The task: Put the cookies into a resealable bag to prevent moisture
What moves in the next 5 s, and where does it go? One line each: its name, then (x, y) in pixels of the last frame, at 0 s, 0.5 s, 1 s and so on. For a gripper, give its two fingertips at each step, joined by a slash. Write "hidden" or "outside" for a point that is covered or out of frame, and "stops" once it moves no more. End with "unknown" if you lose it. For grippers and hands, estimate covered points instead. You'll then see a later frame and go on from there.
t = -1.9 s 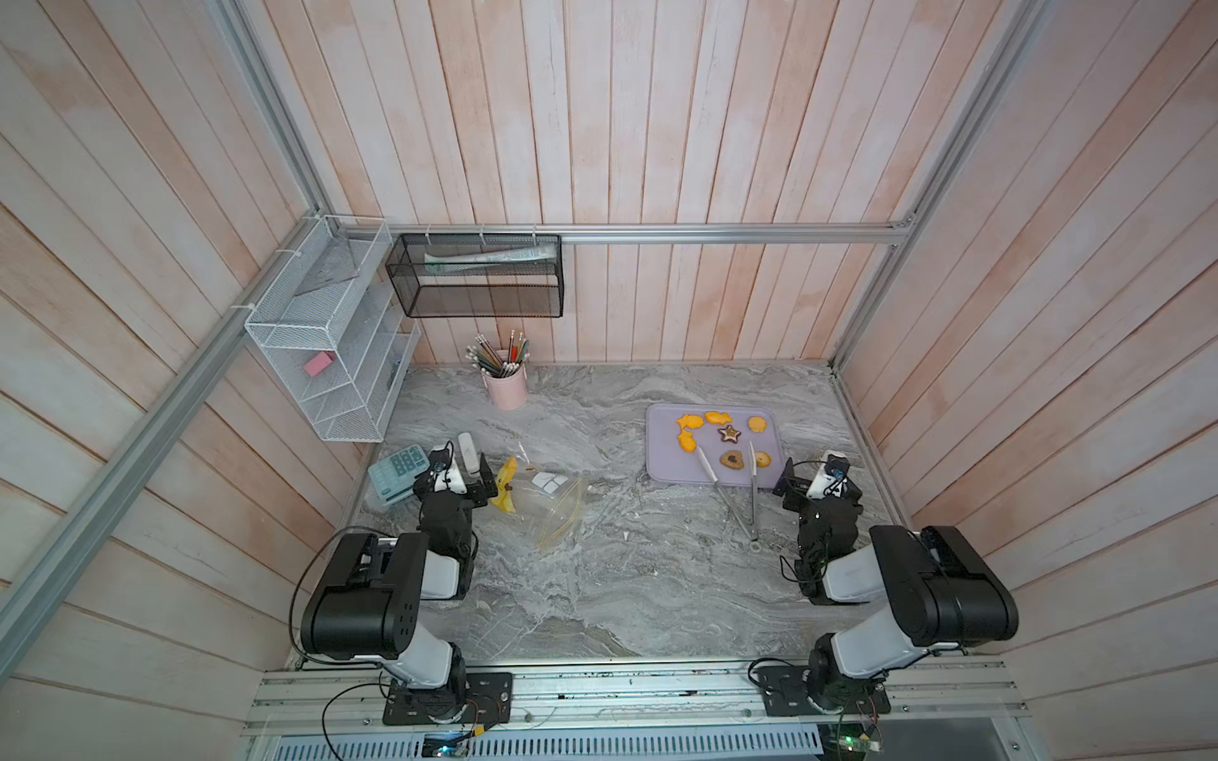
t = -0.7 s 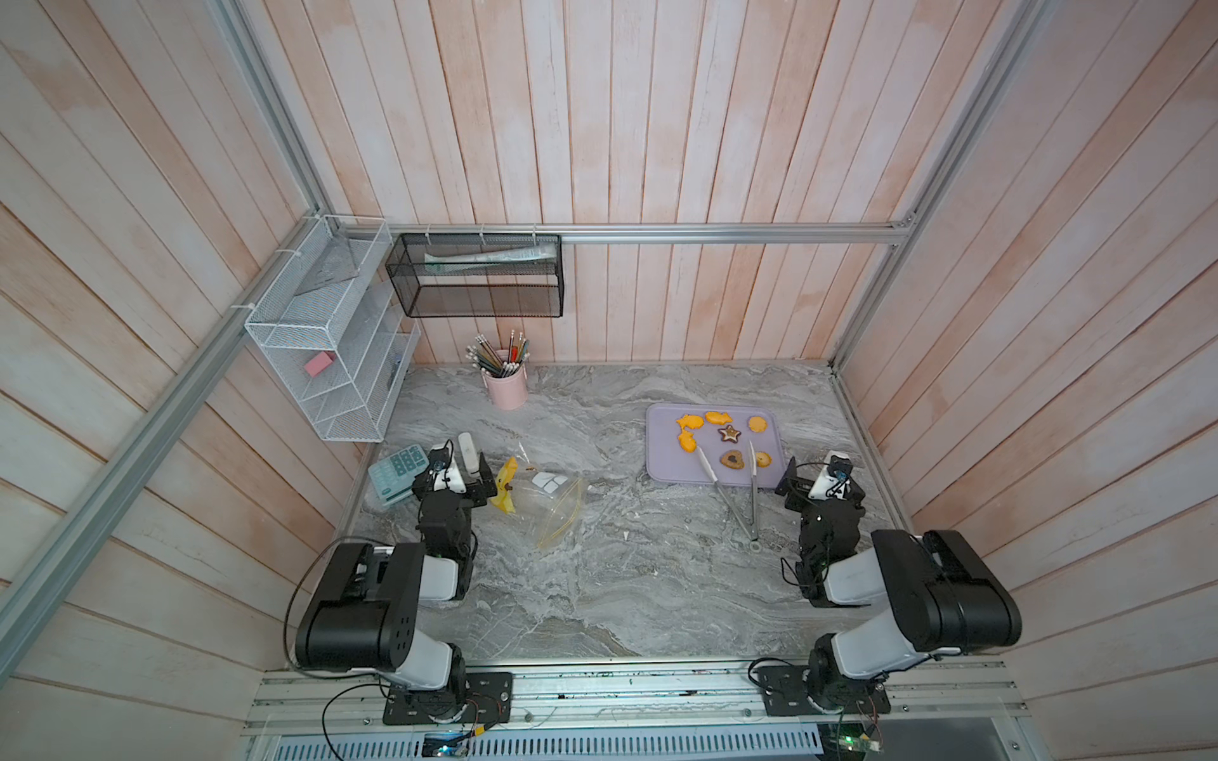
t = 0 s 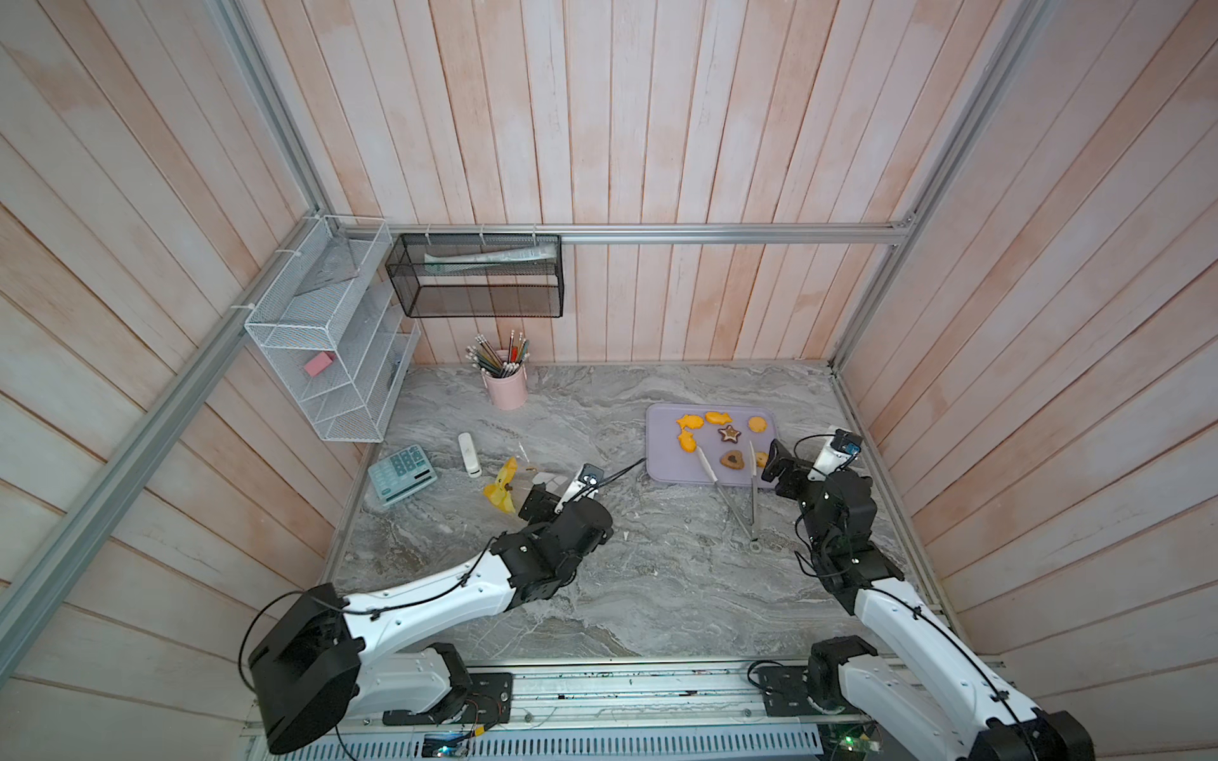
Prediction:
clear resealable bag with yellow print: (533, 500) (533, 497) (520, 487) (527, 469) (548, 459) (544, 453) (544, 450) (546, 449) (550, 450) (554, 452) (567, 454)
metal tongs with white tips: (738, 493) (738, 493) (738, 493) (738, 493) (738, 493) (733, 489) (741, 459) (743, 458) (743, 471) stops
robot's left gripper: (544, 486)/(589, 506) (512, 498)/(555, 514) (533, 492)/(539, 494) (540, 471)/(540, 471) (558, 458)/(559, 458) (551, 452)/(552, 452) (550, 450)/(551, 450) (556, 449)/(557, 449) (558, 447)/(558, 447) (562, 449)/(563, 449) (579, 454)/(580, 454)
robot's right gripper: (776, 441)/(823, 455) (768, 453)/(813, 465) (766, 453)/(811, 465) (751, 458)/(796, 468) (728, 503)/(772, 510) (719, 498)/(757, 501) (734, 481)/(757, 482) (734, 464)/(762, 462) (736, 484)/(765, 480) (738, 493)/(761, 490) (738, 482)/(757, 480)

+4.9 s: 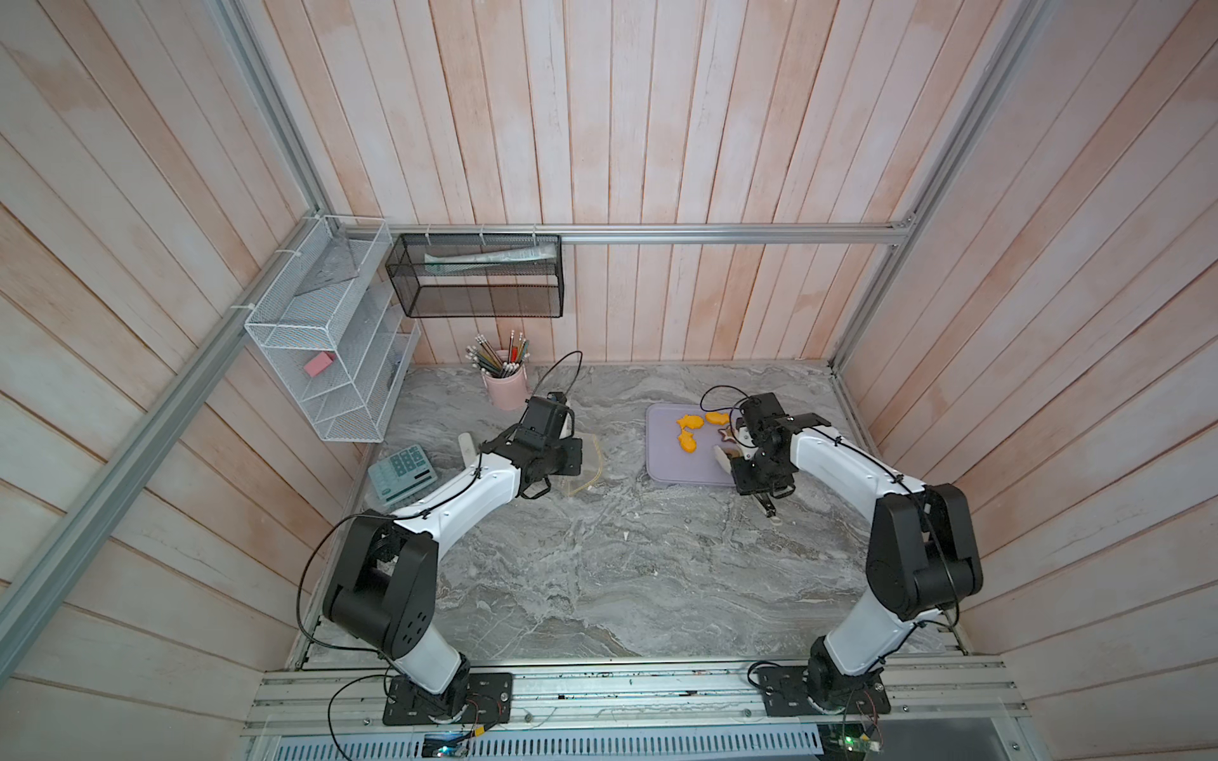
clear resealable bag with yellow print: (561, 455) (584, 453) (597, 450) (598, 451) (602, 446) stops
metal tongs with white tips: (744, 476) (718, 457) (675, 461) (660, 462) (666, 456) (708, 456) (718, 459) (713, 461) (710, 465) (709, 451) (682, 453)
brown heart-shaped cookie: (727, 455) (691, 428) (646, 433) (631, 435) (612, 446) (597, 449) hidden hidden hidden hidden hidden
orange oblong cookie: (687, 441) (687, 441) (687, 441) (687, 441) (687, 441) (687, 441) (689, 440) (692, 439) (693, 439) (689, 423) (654, 440)
robot's left gripper: (571, 454)/(571, 454) (597, 447)/(598, 447) (610, 440)/(611, 439) (618, 433)/(618, 433) (612, 430)/(612, 430) (603, 427)/(603, 427) (604, 423)/(604, 423) (604, 424)/(605, 424) (604, 424)/(605, 424) (605, 427)/(605, 426) (615, 428)/(615, 428)
robot's right gripper: (739, 489)/(759, 487) (709, 466)/(725, 465) (666, 476)/(678, 476) (656, 477)/(669, 478) (656, 474)/(670, 475) (708, 457)/(725, 457) (713, 480)/(734, 477) (706, 473)/(726, 468) (703, 476)/(720, 470) (705, 460)/(719, 456) (671, 464)/(682, 459)

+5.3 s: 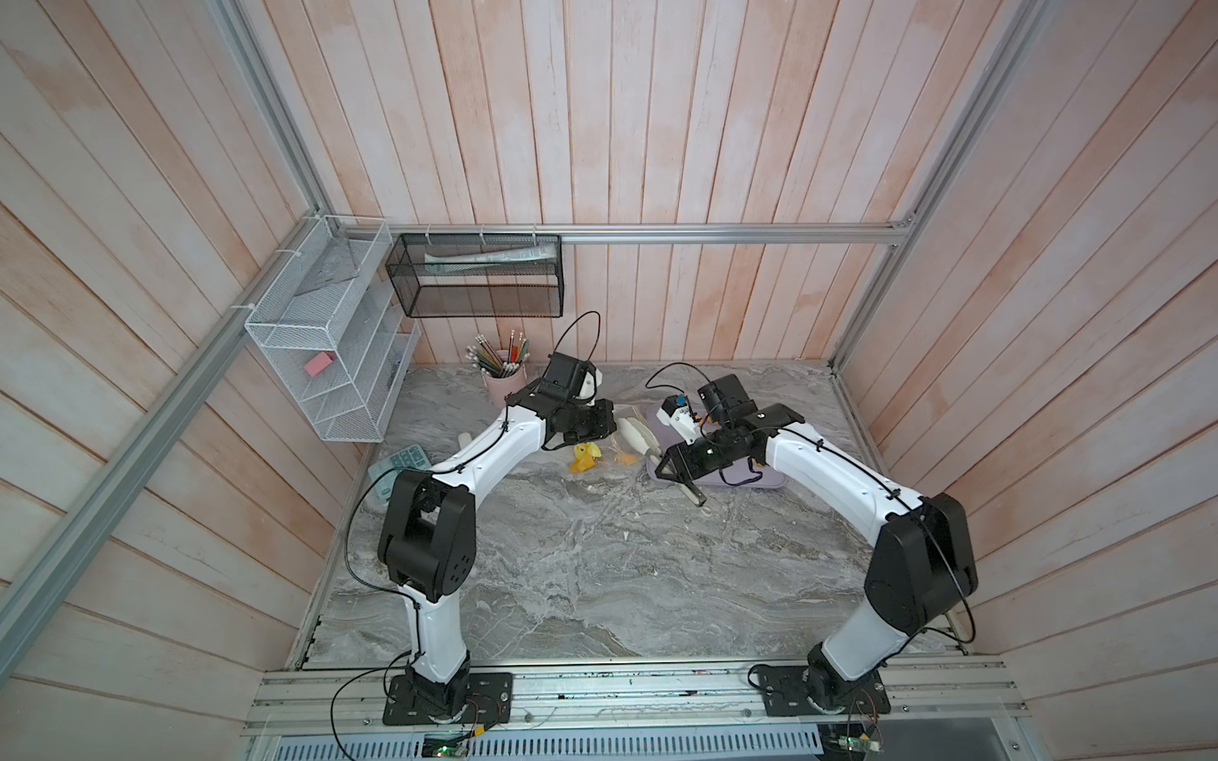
metal tongs with white tips: (660, 459) (666, 455) (716, 438) (713, 433) (709, 436) (708, 439) (708, 430) (707, 439) (707, 441) (701, 437) (672, 449)
orange oblong cookie: (626, 459) (603, 468) stops
orange oblong cookie: hidden hidden (687, 420) (688, 419) (690, 419) (691, 419) (685, 423) (684, 424) (685, 421) (673, 415) (634, 429)
robot's right gripper: (657, 474)/(670, 468) (663, 468)/(674, 463) (708, 449)/(724, 447) (702, 441)/(721, 436) (699, 451)/(721, 443) (700, 452)/(716, 446) (704, 443)/(720, 438) (702, 459)/(721, 449) (703, 456)/(716, 449) (707, 441)/(719, 435) (669, 465)/(679, 459)

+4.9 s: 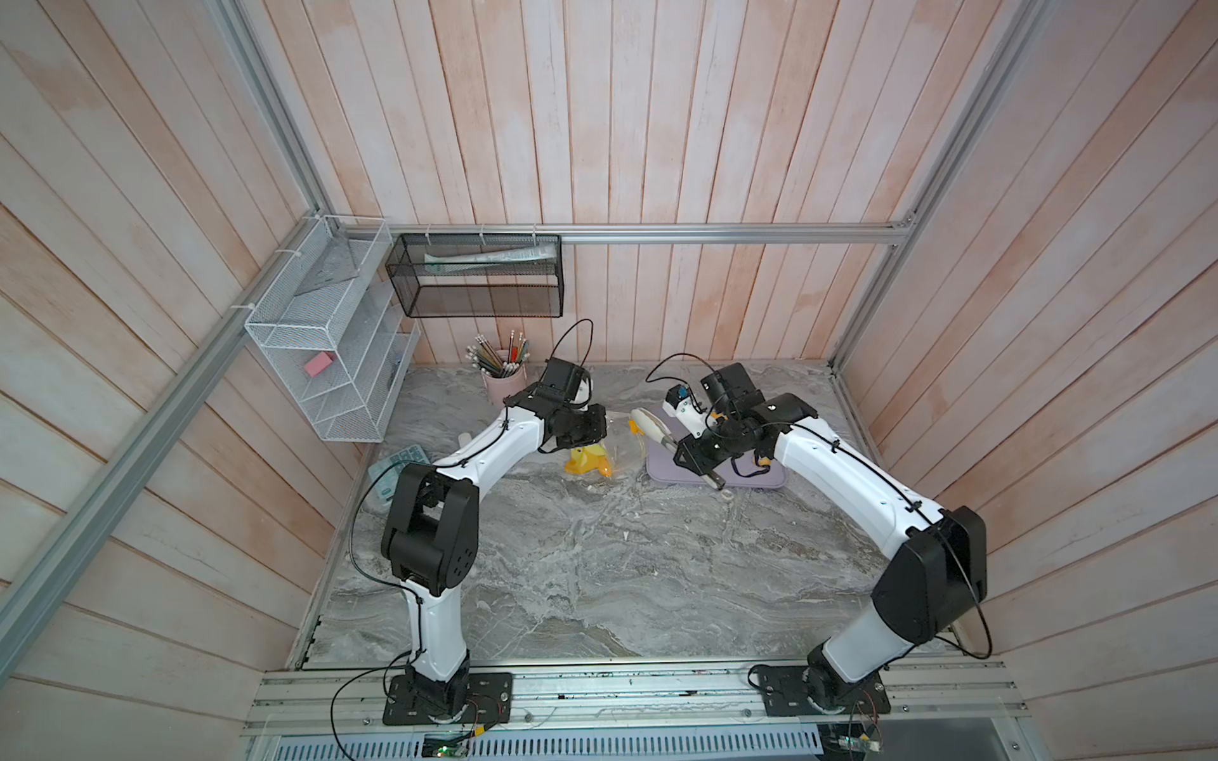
metal tongs with white tips: (676, 447) (657, 459) (653, 459) (676, 445) (738, 451) (744, 449) (739, 451) (737, 445) (679, 457) (651, 462) (647, 455)
orange oblong cookie: (638, 426) (619, 439) (611, 460) (607, 453) stops
brown star-shaped cookie: hidden hidden hidden hidden (729, 432) (729, 432) (727, 427) (721, 415) (653, 432) (622, 439) (619, 438)
robot's right gripper: (676, 461)/(686, 455) (656, 471)/(666, 465) (651, 473)/(665, 465) (676, 461)/(688, 453) (731, 457)/(748, 456) (738, 459)/(760, 456) (738, 463)/(756, 461) (740, 450)/(757, 449) (678, 469)/(692, 464) (651, 475)/(664, 470) (646, 468)/(661, 463)

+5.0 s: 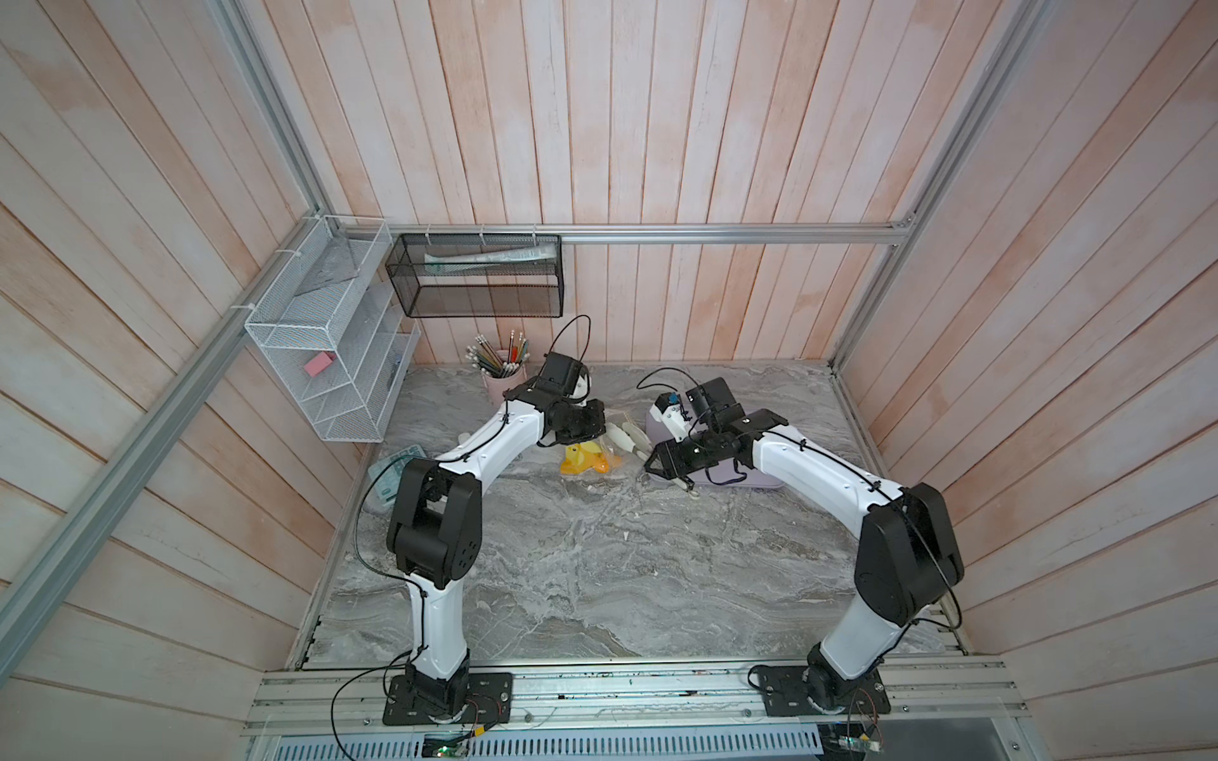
metal tongs with white tips: (647, 455) (648, 456) (697, 447) (729, 436) (735, 429) (732, 434) (729, 441) (729, 438) (731, 433) (696, 437) (658, 453)
orange oblong cookie: hidden hidden (718, 417) (718, 417) (719, 416) (720, 416) (717, 419) (716, 419) (714, 412) (672, 413) (624, 430)
robot's right gripper: (646, 468)/(661, 463) (648, 468)/(662, 463) (697, 458)/(711, 454) (720, 446)/(740, 445) (725, 441)/(747, 438) (720, 445)/(741, 442) (722, 455)/(744, 452) (723, 449)/(742, 445) (723, 445)/(741, 442) (695, 446)/(713, 441) (658, 468)/(672, 463)

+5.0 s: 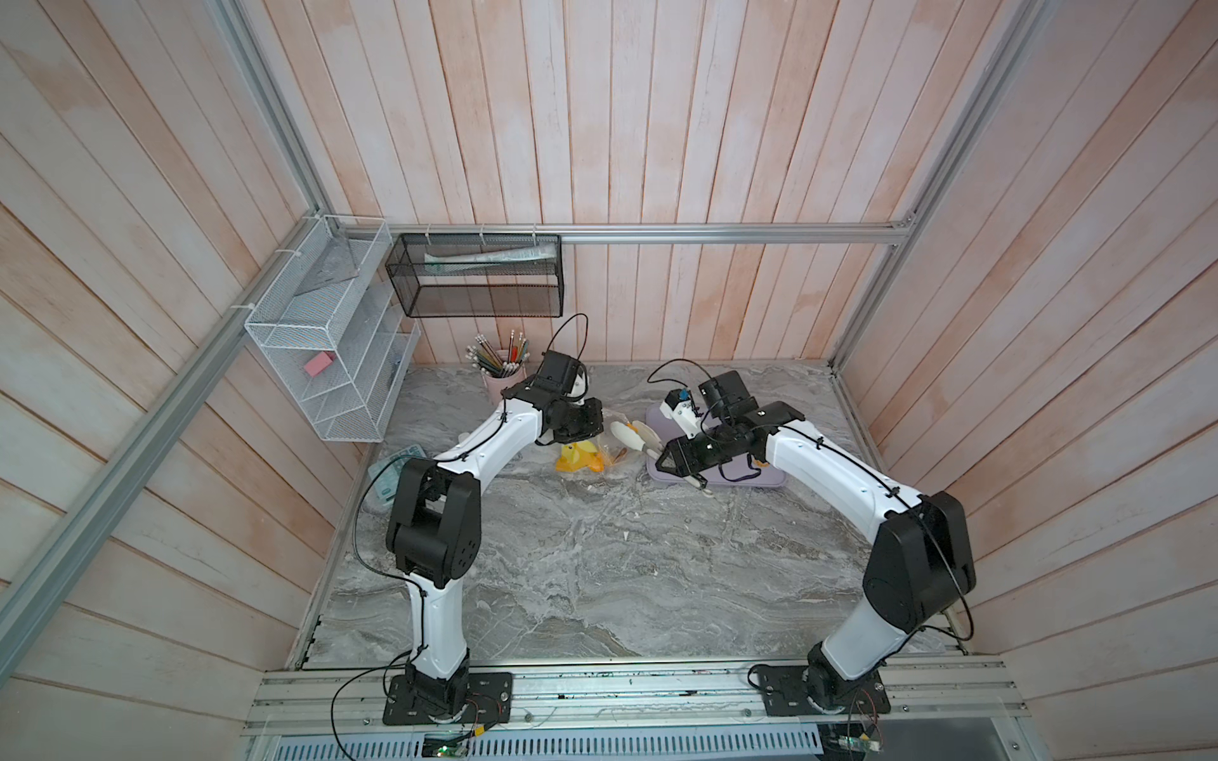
metal tongs with white tips: (658, 453) (651, 459) (647, 466) (640, 462) (649, 460) (733, 445) (767, 439) (762, 434) (761, 439) (761, 436) (729, 436)
orange oblong cookie: (624, 430) (617, 438) (613, 445) (602, 453) stops
round golden cookie: hidden hidden hidden hidden hidden (756, 422) (756, 422) (756, 422) (754, 421) (754, 414) (713, 406)
robot's right gripper: (658, 466)/(673, 461) (650, 473)/(665, 469) (648, 483)/(662, 478) (639, 475)/(656, 470) (648, 475)/(662, 471) (725, 452)/(743, 452) (758, 450)/(783, 451) (753, 443)/(777, 444) (751, 451)/(773, 451) (755, 447)/(770, 447) (724, 444)/(738, 443)

